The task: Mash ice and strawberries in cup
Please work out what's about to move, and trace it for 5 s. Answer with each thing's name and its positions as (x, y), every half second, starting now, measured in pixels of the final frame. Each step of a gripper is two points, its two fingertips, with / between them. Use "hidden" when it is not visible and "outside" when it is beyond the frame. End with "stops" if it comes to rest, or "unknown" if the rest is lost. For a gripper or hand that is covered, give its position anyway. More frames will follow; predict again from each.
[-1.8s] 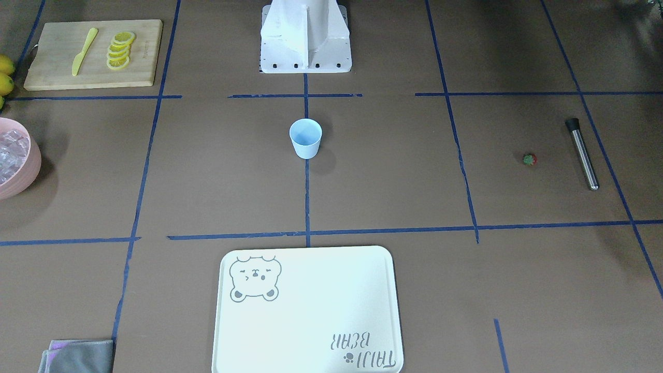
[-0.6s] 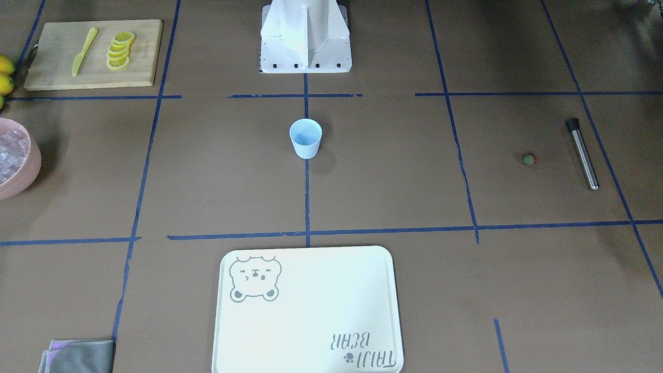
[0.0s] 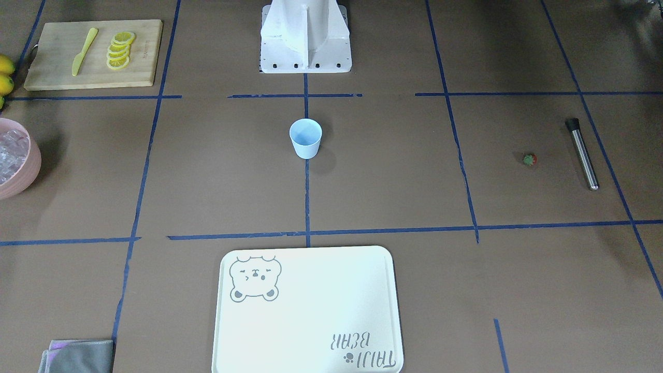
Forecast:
clear ice cube: hidden hidden hidden hidden hidden hidden (61, 173) (134, 161) (195, 148) (256, 136) (301, 128)
robot's right gripper: outside outside outside outside outside outside (64, 176)/(48, 181) (150, 160)/(134, 165) (232, 140)/(217, 143) (288, 127)/(275, 128) (310, 132)/(297, 133)

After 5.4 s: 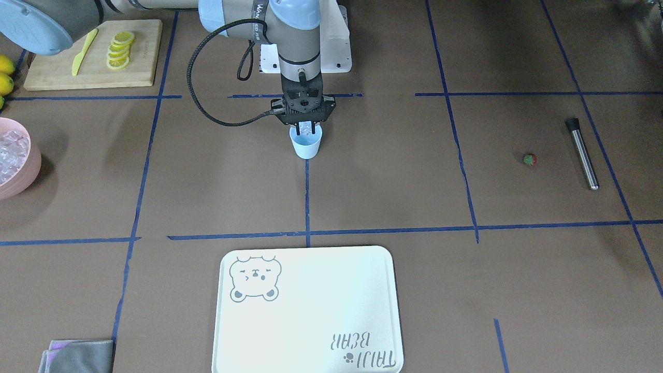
robot's right gripper: (312, 131)/(299, 133) (322, 127)/(290, 131) (309, 133)/(271, 136) (223, 138)/(181, 147) (102, 136)/(56, 152) (34, 129)/outside (23, 139)/outside (20, 146)/outside (18, 147)/outside (15, 152)/outside (4, 156)/outside

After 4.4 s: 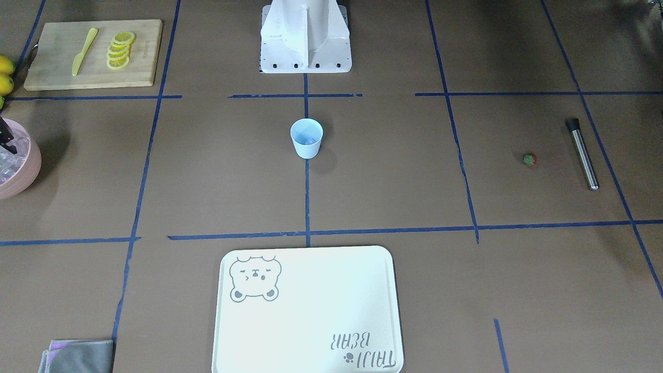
clear ice cube: hidden hidden hidden hidden (180, 144) (256, 129) (294, 122) (304, 128) (309, 141) stops
robot's right gripper: (15, 152)/outside (6, 156)/outside outside (45, 152)/(33, 154) (173, 148)/(163, 149) (266, 129)/(256, 129) (306, 123)/(297, 122) (309, 124)/(296, 123) (323, 121)/(288, 119) (302, 129)/(263, 128) (209, 144)/(166, 149)

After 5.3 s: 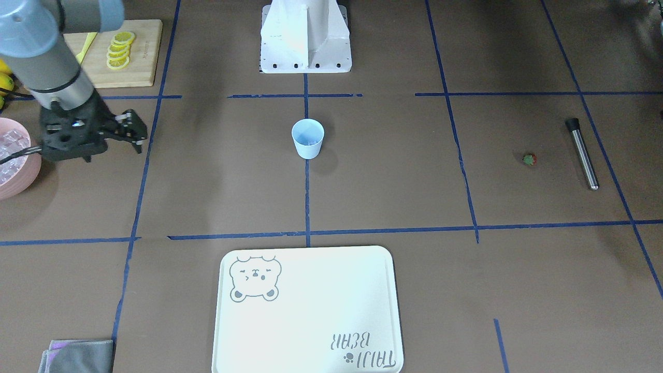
clear ice cube: hidden hidden hidden hidden hidden hidden hidden hidden hidden (48, 159) (130, 146)
robot's right gripper: (144, 151)/(98, 159) (41, 142)/outside (8, 140)/outside (0, 145)/outside outside outside outside outside outside (42, 158)/(29, 161) (151, 154)/(138, 156)

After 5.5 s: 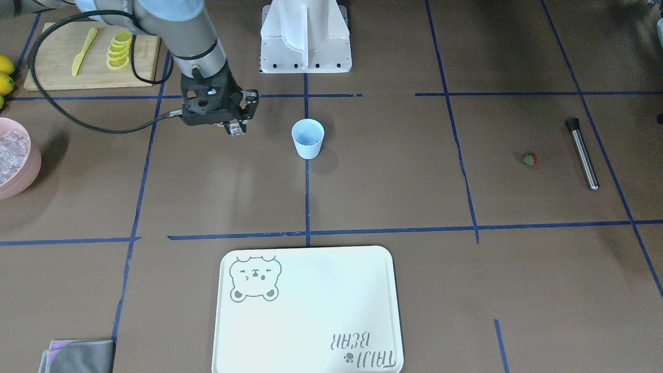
clear ice cube: (235, 130) (294, 124) (303, 129) (305, 135) stops
robot's left gripper: outside/(656, 122) outside/(656, 123) outside/(656, 123) outside/(656, 123) outside/(657, 124) outside/(658, 125) outside/(659, 126) outside outside outside outside/(657, 141)
robot's right gripper: (245, 130)/(233, 131) (303, 124)/(292, 125) (313, 127)/(303, 128) (319, 125)/(296, 126) (324, 126)/(287, 127) (308, 144)/(269, 145) (240, 174)/(196, 177) (120, 191)/(70, 201) outside outside outside

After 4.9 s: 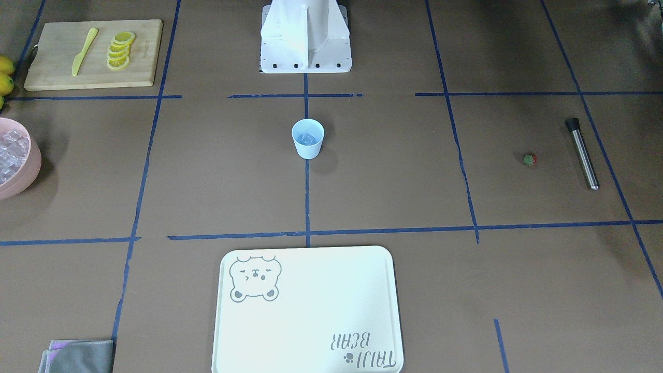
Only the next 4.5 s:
small strawberry: (529, 160) (529, 160) (529, 160) (529, 160) (529, 160) (529, 160) (511, 159) (493, 159) (463, 155) (403, 140)
robot's left gripper: outside (645, 157)/(606, 150) (581, 166)/(547, 163) (555, 162)/(522, 160) (545, 160)/(513, 158) (539, 160)/(512, 158) (529, 161)/(517, 160) (517, 158)/(505, 157) (472, 160)/(459, 160) (402, 139)/(388, 139)

